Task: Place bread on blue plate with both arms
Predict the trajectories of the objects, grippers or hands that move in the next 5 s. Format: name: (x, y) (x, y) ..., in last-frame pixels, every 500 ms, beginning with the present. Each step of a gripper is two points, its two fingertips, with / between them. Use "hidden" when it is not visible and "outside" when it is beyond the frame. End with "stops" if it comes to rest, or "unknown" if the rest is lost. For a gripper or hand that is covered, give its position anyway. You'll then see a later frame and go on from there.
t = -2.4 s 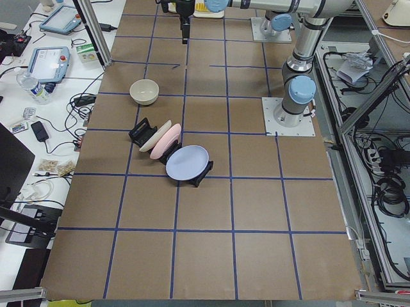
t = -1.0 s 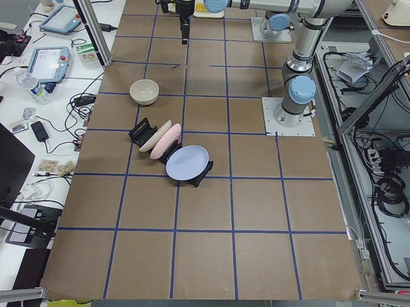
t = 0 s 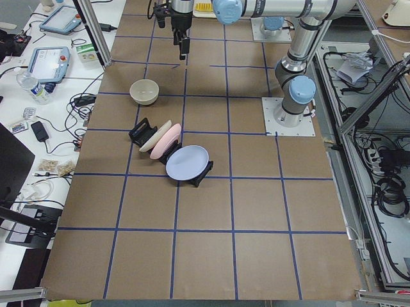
robot's left gripper: (182, 60)/(176, 47) (189, 72)/(181, 60) (196, 105)/(182, 94) (210, 145)/(191, 134) (204, 168)/(187, 158) (201, 178)/(186, 169) (202, 176)/(192, 170) (202, 176)/(197, 173) (203, 176)/(203, 176) (205, 175)/(205, 175) (215, 171)/(215, 171)
robot's right gripper: outside outside outside (206, 0)/outside (208, 4)/outside (208, 6)/outside (208, 7)/outside (208, 7)/outside (208, 8)/(208, 1) (207, 10)/(206, 3) (207, 11)/(206, 5)

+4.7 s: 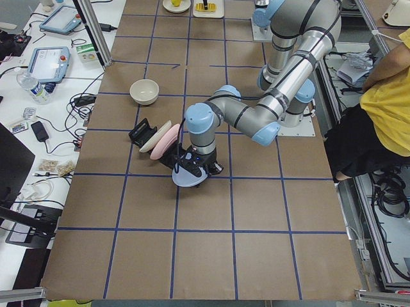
blue plate: (191, 170) (189, 151) (181, 114) (173, 77) (176, 68) (178, 59) (181, 58) stops
yellow ridged bread: (206, 8) (206, 7) hidden hidden hidden hidden hidden (199, 1) (199, 10) (199, 19) (196, 34)
robot's left gripper: (209, 174)/(209, 174) (216, 165)/(216, 165) (193, 123)/(193, 123) (179, 85)/(179, 85) (176, 69)/(176, 69) (184, 68)/(184, 68) (189, 71)/(189, 71) (181, 69)/(176, 58) (174, 57)/(169, 44) (192, 47)/(188, 36) (201, 41)/(202, 30)
robot's right gripper: (207, 11)/(207, 4) (207, 11)/(207, 7) (207, 5)/(207, 4) outside outside outside (202, 0)/outside (200, 3)/(200, 2) (200, 9)/(200, 8) (199, 19)/(199, 18) (198, 39)/(198, 38)

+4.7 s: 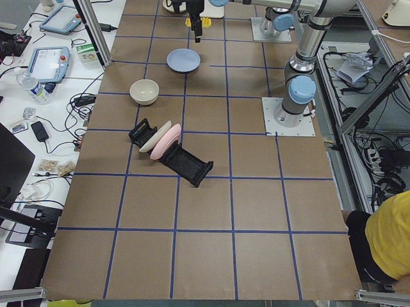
yellow ridged bread: (199, 22) (194, 41) (190, 51) (187, 55) (184, 58) stops
robot's left gripper: (198, 43)/(194, 32) (201, 41)/(204, 29) (200, 40)/(204, 27) (197, 41)/(201, 28) (196, 41)/(199, 28) (195, 40)/(199, 27) (195, 40)/(199, 27) (196, 40)/(200, 27) (199, 40)/(203, 27) (197, 42)/(200, 30) (196, 42)/(200, 30)
robot's right gripper: (199, 26)/(199, 25) (195, 46)/(195, 45) (187, 59)/(187, 58) (185, 60)/(185, 59) (185, 61)/(186, 59) (180, 52)/(183, 44) (177, 34)/(179, 25) (181, 8)/outside outside outside outside

